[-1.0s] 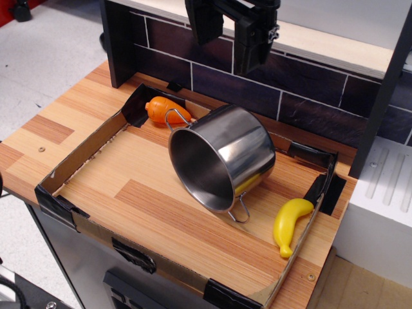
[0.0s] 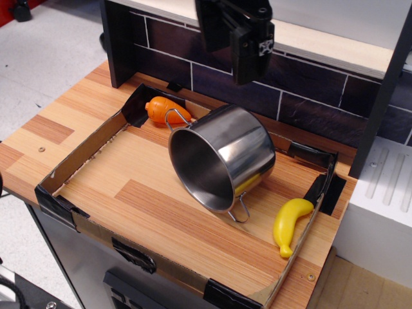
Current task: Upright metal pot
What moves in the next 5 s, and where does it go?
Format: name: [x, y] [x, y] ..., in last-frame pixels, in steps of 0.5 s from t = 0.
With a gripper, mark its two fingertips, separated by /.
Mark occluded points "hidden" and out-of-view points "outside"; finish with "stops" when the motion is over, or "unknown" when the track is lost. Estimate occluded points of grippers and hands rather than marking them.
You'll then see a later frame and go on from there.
stainless steel pot: [222, 158] [222, 158] [222, 158] [222, 158] [222, 158] [222, 158] [223, 158] [204, 158] [180, 138] [159, 160] [154, 184]
black robot gripper: [247, 82]/[217, 50] [213, 66]/[210, 36] [154, 64]/[180, 33] [155, 95]/[187, 64] [164, 125]/[200, 97] [165, 129]/[193, 110] [171, 129]/[184, 120] [158, 121]/[169, 115] [138, 91]/[149, 89] [123, 110]/[134, 107] [125, 133]/[136, 129]

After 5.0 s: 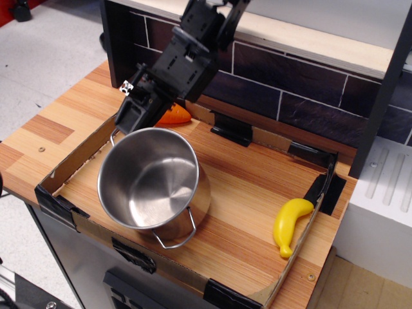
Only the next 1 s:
stainless steel pot: [154, 184] [151, 179] [149, 177]
black robot gripper: [125, 133]/[136, 129] [131, 121]/[157, 98] [105, 77]/[138, 49]

